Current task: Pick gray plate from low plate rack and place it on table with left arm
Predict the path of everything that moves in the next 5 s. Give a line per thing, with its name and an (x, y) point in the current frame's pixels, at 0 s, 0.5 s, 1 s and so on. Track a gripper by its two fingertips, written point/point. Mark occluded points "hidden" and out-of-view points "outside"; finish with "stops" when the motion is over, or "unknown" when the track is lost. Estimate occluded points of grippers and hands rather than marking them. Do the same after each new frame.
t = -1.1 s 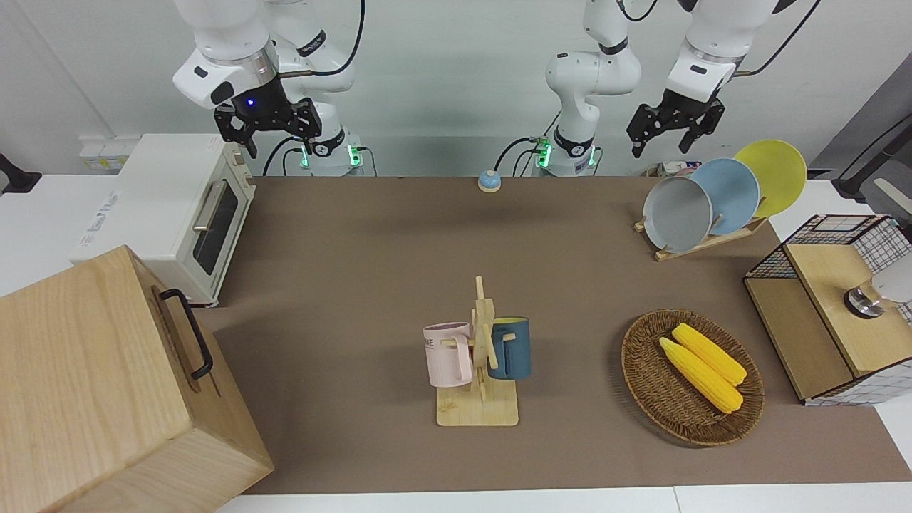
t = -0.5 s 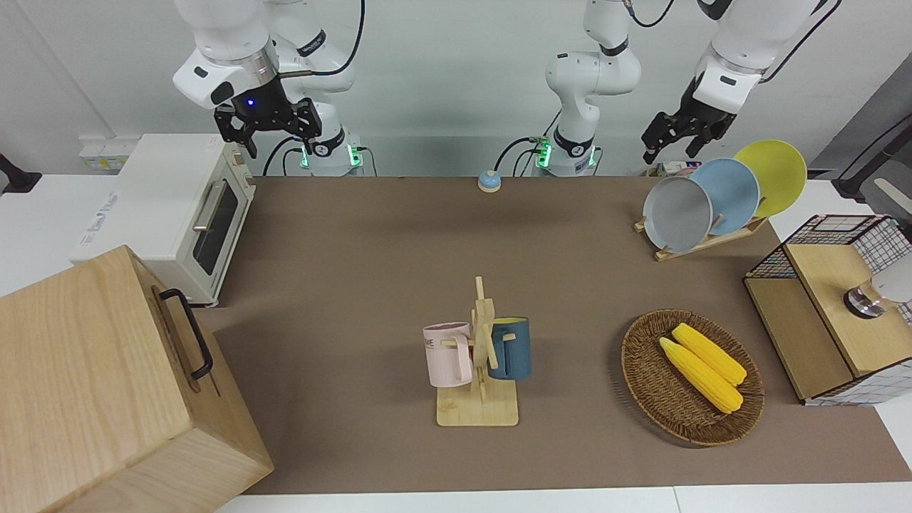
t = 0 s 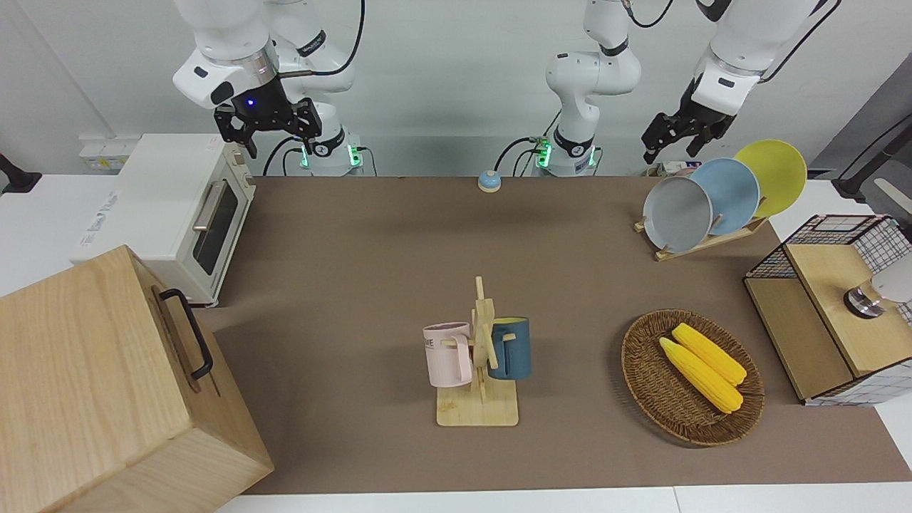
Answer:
gray plate: (677, 214) (677, 214) (677, 214) (677, 213) (678, 213) (680, 210) (685, 201) (648, 202) (604, 217) (582, 229) (576, 240)
right gripper: (647, 162)/(691, 157) (660, 177)/(706, 167) (674, 192)/(721, 178) (681, 194)/(716, 183) (688, 194)/(709, 188) (696, 191)/(704, 189) (702, 181)/(709, 180) (674, 181)/(681, 184) (631, 199)/(636, 203) (608, 213)/(612, 217) (601, 220)/(625, 218)

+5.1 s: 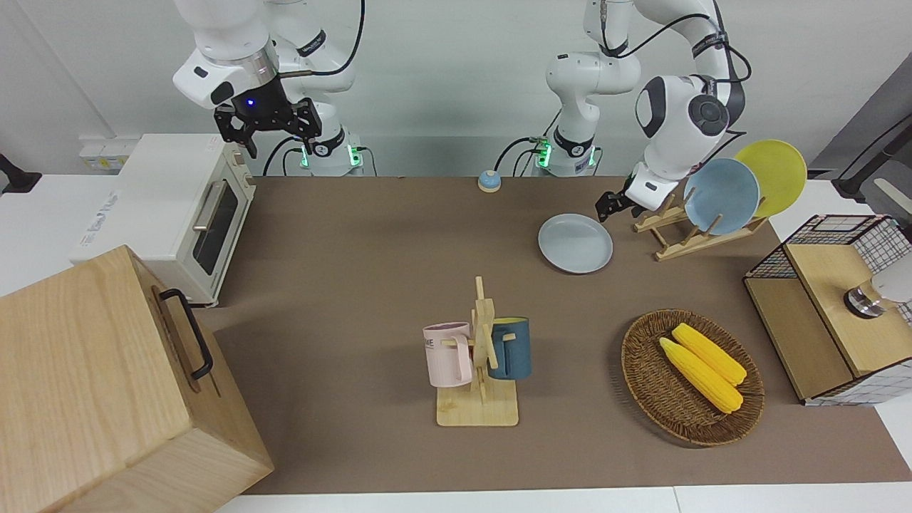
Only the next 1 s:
right gripper: (600, 221)/(633, 217) (631, 203)/(669, 198) (655, 172)/(699, 165)

